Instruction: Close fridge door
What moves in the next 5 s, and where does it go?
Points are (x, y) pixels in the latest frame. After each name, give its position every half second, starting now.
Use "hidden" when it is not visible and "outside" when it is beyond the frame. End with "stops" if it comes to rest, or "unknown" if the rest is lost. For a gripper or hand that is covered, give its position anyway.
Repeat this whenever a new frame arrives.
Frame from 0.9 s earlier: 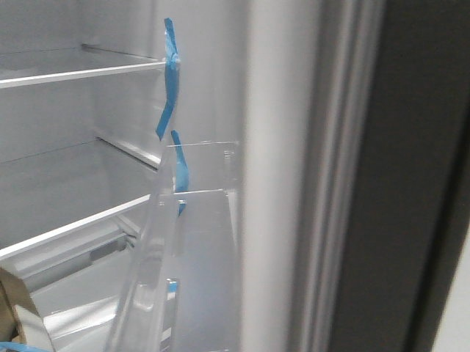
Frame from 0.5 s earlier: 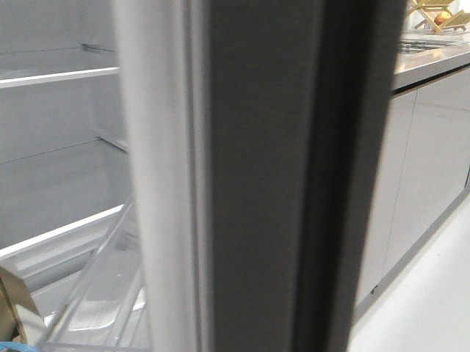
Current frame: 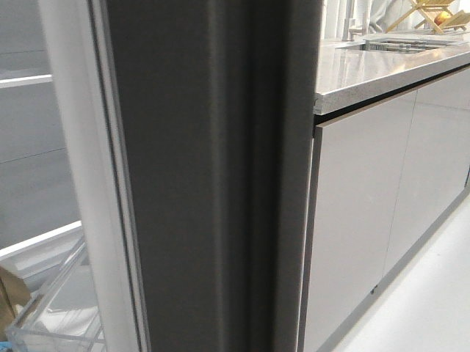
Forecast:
dark gray fridge door: (189, 175) (171, 175) (153, 175) (138, 175) stops

